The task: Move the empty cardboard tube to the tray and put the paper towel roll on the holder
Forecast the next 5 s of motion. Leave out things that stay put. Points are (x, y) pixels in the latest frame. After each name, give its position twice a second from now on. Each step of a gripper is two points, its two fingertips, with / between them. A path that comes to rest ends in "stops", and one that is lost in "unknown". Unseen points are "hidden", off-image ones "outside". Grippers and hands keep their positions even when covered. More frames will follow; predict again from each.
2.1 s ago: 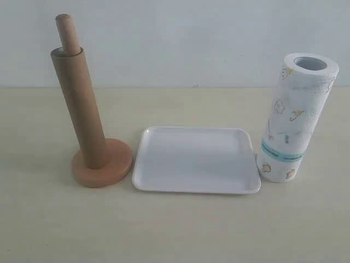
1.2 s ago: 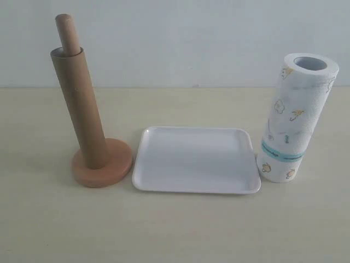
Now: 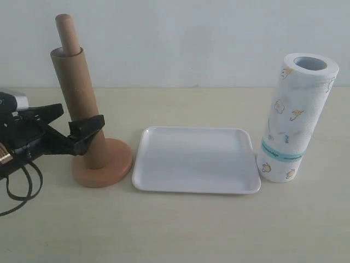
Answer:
brown cardboard tube: (81, 108) (81, 107) (70, 50) hidden (44, 0) hidden (167, 57) (201, 115) (200, 135) (202, 141) (205, 140)
robot's left gripper: (61, 108)/(99, 119) (80, 105)/(100, 111) (65, 34)/(86, 39) outside outside outside (188, 29)/(206, 64) (195, 103)/(203, 131) (195, 127)/(196, 154) (206, 126)/(207, 153) (204, 128)/(205, 154)

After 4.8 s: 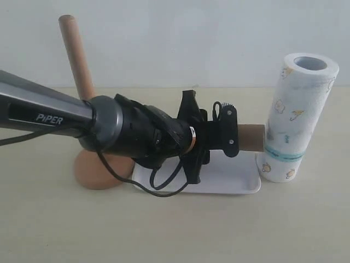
brown cardboard tube: (207, 137) (203, 144) (200, 150) (199, 148) (197, 144) (196, 139) stops
robot's left gripper: (205, 124)/(206, 151) (199, 138)/(199, 164) (198, 138)/(198, 163) (197, 136)/(196, 163) (199, 135)/(199, 165) (200, 108)/(204, 139) (183, 121)/(184, 125) (182, 162)/(184, 164) (187, 207)/(189, 209) (188, 207)/(190, 209) (182, 208)/(184, 210)

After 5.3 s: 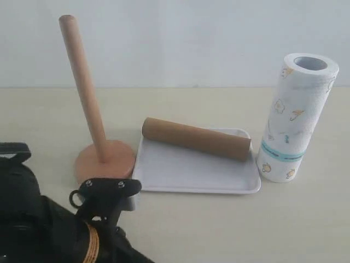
robot's left gripper: outside (107, 196)/(109, 195) (2, 190)/(3, 188) outside outside outside outside stops

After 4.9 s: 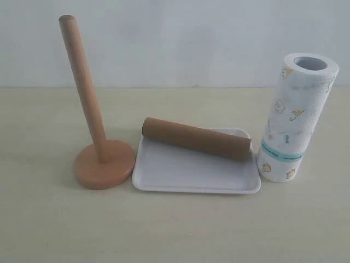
white printed paper towel roll: (296, 117) (296, 117) (296, 117) (296, 117) (296, 117) (294, 116) (289, 108) (264, 73) (239, 37) (199, 3) (123, 2)
robot's right gripper: outside (338, 107)/(340, 107) (307, 124)/(309, 124) (282, 129)/(327, 128) (281, 127)/(330, 121) (268, 124)/(311, 118) (265, 124)/(307, 119) (271, 124)/(303, 119) (290, 66)/(329, 64) outside outside

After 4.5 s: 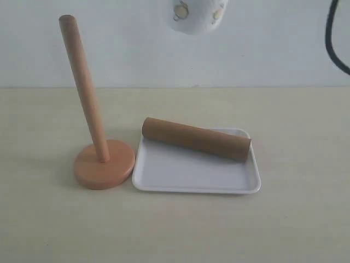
white printed paper towel roll: (199, 3) (123, 2) (64, 3) (70, 17) (68, 47) (70, 77) (72, 96) (80, 102) (88, 108) (88, 110) (86, 111)
wooden paper towel holder: (94, 119) (94, 119) (94, 119) (94, 119) (93, 119) (87, 122) (80, 128) (84, 126) (89, 124) stops
robot's right gripper: outside outside outside outside (42, 46)/(88, 35) (45, 92)/(87, 78) (52, 112)/(91, 95) (68, 126)/(103, 108) (78, 136)/(121, 110) (84, 106)/(132, 81) (80, 80)/(133, 42)

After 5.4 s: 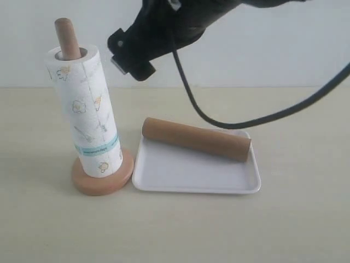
robot's right gripper: (131, 60)/(185, 13) (218, 76)/(271, 19) (223, 69)/(275, 9) (248, 40)/(249, 39) (282, 34)/(283, 33) (261, 57)/(262, 57) (264, 55)/(265, 54) (244, 90)/(245, 90) (217, 191)/(218, 190) (325, 128)/(326, 128) outside

